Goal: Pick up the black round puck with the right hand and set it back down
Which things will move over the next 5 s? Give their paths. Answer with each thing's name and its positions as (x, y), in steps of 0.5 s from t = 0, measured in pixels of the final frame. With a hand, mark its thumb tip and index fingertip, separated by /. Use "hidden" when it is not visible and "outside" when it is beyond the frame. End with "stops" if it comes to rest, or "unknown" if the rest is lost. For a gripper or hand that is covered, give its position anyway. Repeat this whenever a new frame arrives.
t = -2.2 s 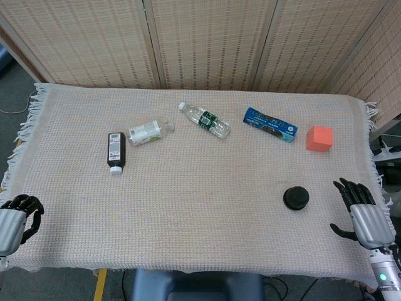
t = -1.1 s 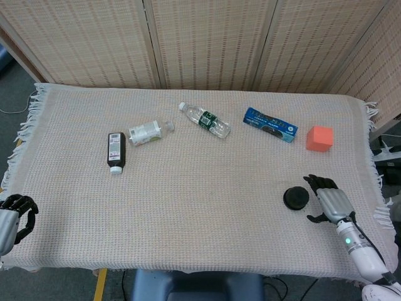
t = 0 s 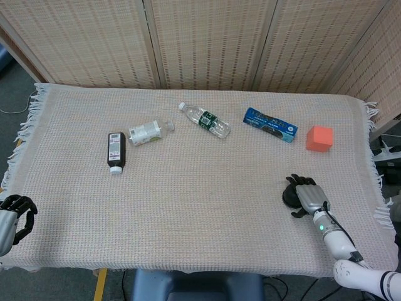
black round cup lid: (295, 197) (296, 198) (296, 198) (296, 198) (290, 193) (293, 189) (307, 191) (281, 184) (291, 179) (304, 169) (301, 173)
black round base with dice: (293, 198) (294, 199) (294, 199) (295, 199) (288, 193) (292, 190) (306, 191) (279, 184) (288, 179) (302, 170) (298, 174)
right robot hand: (291, 213)/(286, 177) (292, 213)/(286, 178) (292, 213)/(287, 179) (294, 212)/(289, 182) (288, 206)/(285, 180) (292, 203)/(289, 176) (306, 204)/(303, 177) (278, 198)/(276, 171) (286, 194)/(286, 166) (299, 183)/(302, 156) (294, 187)/(297, 160)

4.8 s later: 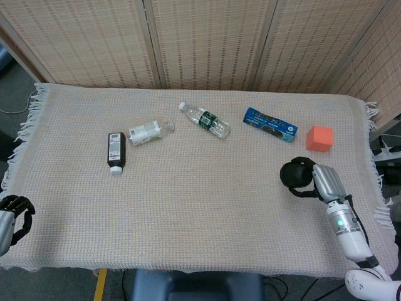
black round cup lid: (296, 174) (308, 172) (301, 183) (294, 193) (294, 198) (294, 200) (294, 200) (294, 200) (294, 196) (309, 197) (320, 206)
black round base with dice: (293, 175) (306, 173) (299, 183) (292, 193) (292, 199) (293, 200) (293, 201) (293, 200) stops
right robot hand: (289, 188)/(291, 161) (303, 186)/(305, 159) (298, 196)/(297, 170) (293, 206)/(289, 180) (292, 211)/(289, 186) (296, 213)/(289, 185) (297, 213)/(290, 179) (298, 211)/(291, 182) (298, 209)/(292, 182) (311, 209)/(308, 183) (322, 217)/(317, 191)

